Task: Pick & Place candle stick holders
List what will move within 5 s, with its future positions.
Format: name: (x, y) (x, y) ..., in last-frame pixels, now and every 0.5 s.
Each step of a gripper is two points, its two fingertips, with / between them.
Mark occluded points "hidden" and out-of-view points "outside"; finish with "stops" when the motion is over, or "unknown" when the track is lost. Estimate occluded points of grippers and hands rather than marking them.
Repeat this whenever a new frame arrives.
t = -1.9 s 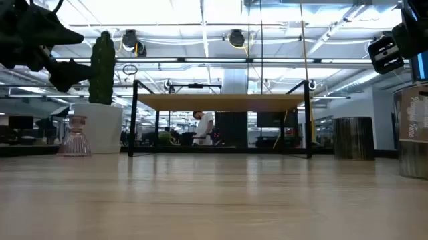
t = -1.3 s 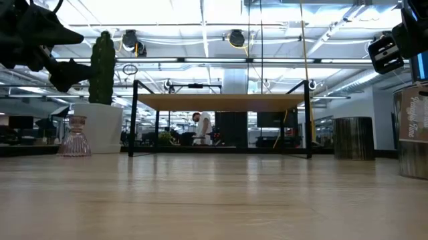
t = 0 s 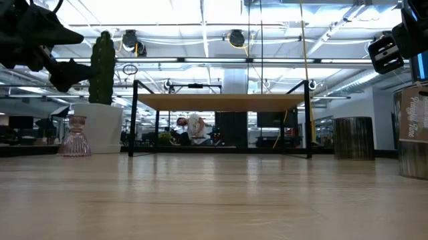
robot's left gripper: (102, 69)/(84, 38) (102, 69)/(83, 37) (102, 69)/(84, 37) (105, 38)/outside (101, 14)/outside (102, 20)/outside (97, 39)/outside (82, 62)/(72, 25) (81, 71)/(72, 36) stops
robot's right gripper: outside/(411, 31) outside/(411, 31) outside/(408, 4) outside outside outside (326, 6)/(326, 11) (320, 34)/(320, 34) (339, 70)/(339, 70) (367, 82)/(368, 82) (364, 85)/(379, 84)

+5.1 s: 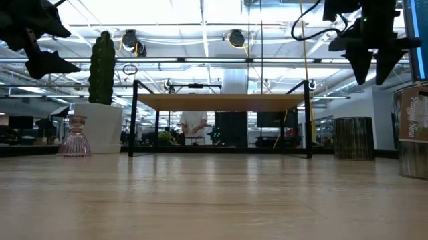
ribbed glass candle jar with tag: (353, 138) (353, 138) (353, 138) (353, 138) (353, 138) (353, 138) (352, 139) (348, 139) (351, 137) (359, 135) (366, 133)
robot's left gripper: (82, 70)/(72, 36) (82, 70)/(72, 36) (81, 70)/(72, 36) (81, 70)/(72, 36) (81, 70)/(72, 36) (82, 70)/(73, 35) (85, 62)/(76, 25) (87, 58)/(77, 20) (86, 59)/(78, 19) (91, 47)/(81, 4) (95, 33)/outside
robot's right gripper: (362, 86)/(380, 84) (362, 101)/(384, 99) (362, 125)/(385, 124) (371, 131)/(390, 130) (373, 131)/(389, 131) (376, 137)/(389, 136) (376, 142)/(384, 143) (387, 142)/(389, 142) (392, 142)/(392, 142) (392, 137)/(392, 137) (402, 125)/(402, 125)

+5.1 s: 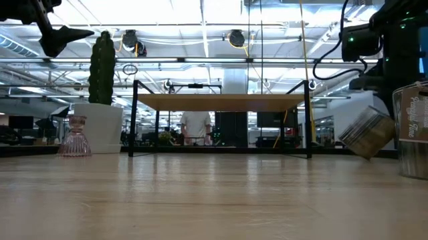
ribbed glass candle jar with tag: (368, 133) (352, 133) (352, 136) (357, 138) (365, 138) (363, 138) (358, 138) (353, 137) (350, 136) (350, 132) (350, 127)
robot's left gripper: (96, 32)/outside (96, 32)/outside (96, 32)/outside (96, 32)/outside (96, 32)/outside (96, 32)/outside (95, 32)/outside (96, 32)/outside (96, 33)/outside (97, 36)/outside (107, 39)/outside
robot's right gripper: (399, 125)/(399, 125) (374, 123)/(374, 123) (357, 113)/(357, 113) (362, 112)/(362, 112) (360, 110)/(362, 110) (365, 118)/(381, 120) (366, 132)/(378, 133) (373, 133)/(374, 133) (377, 132)/(377, 132) (366, 119)/(366, 119) (359, 114)/(359, 114)

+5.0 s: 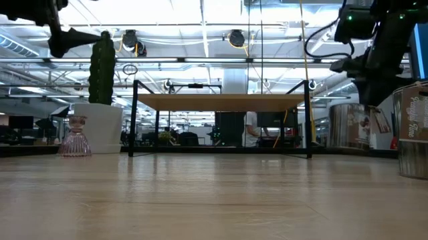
ribbed glass candle jar with tag: (350, 127) (316, 107) (283, 86) (258, 73) (244, 72) (231, 70) (231, 71) (217, 63) (215, 62) stops
robot's left gripper: (107, 39)/outside (135, 42)/(137, 3) (157, 42)/(161, 5) (160, 47)/(165, 9) (163, 44)/(164, 1) (195, 54)/(199, 20) (215, 61)/(222, 29) (221, 66)/(229, 33) (226, 77)/(235, 42) (225, 77)/(236, 46) (219, 83)/(230, 52)
robot's right gripper: (359, 114)/(359, 114) (342, 98)/(342, 98) (295, 71)/(295, 71) (271, 68)/(271, 68) (263, 61)/(263, 61) (250, 69)/(250, 69) (250, 68)/(250, 68) (242, 62)/(242, 62) (239, 63)/(239, 63) (239, 63)/(239, 63) (237, 58)/(240, 62)

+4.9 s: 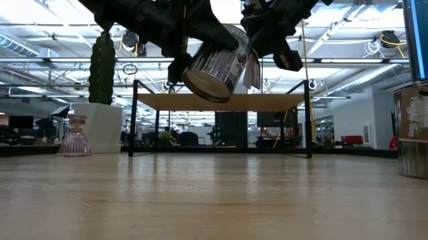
ribbed glass candle jar with tag: (217, 63) (201, 54) (185, 45) (178, 52) (186, 71) (197, 70) (204, 76) (205, 83) stops
robot's left gripper: (224, 77)/(235, 45) (191, 68)/(202, 38) (165, 37)/(186, 24) (173, 59)/(194, 50) (180, 77)/(201, 70) (188, 71)/(208, 62) (202, 76)/(224, 71) (197, 89)/(219, 83) (199, 91)/(221, 86) stops
robot's right gripper: (239, 60)/(240, 62) (233, 55)/(237, 62) (236, 48)/(238, 53) (273, 34)/(273, 34) (289, 48)/(289, 48) stops

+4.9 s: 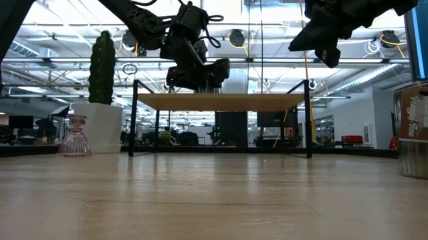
robot's left gripper: (200, 88)/(223, 85) (199, 87)/(223, 84) (196, 77)/(219, 74) (194, 40)/(217, 32) (200, 19)/outside (198, 12)/outside (204, 25)/outside stops
robot's right gripper: (290, 48)/(290, 48) (290, 48)/(290, 48) (290, 48)/(290, 48) (290, 47)/(290, 48) (321, 46)/(321, 47) (409, 34)/(409, 34) (427, 35)/(427, 35) outside outside outside (424, 45)/outside

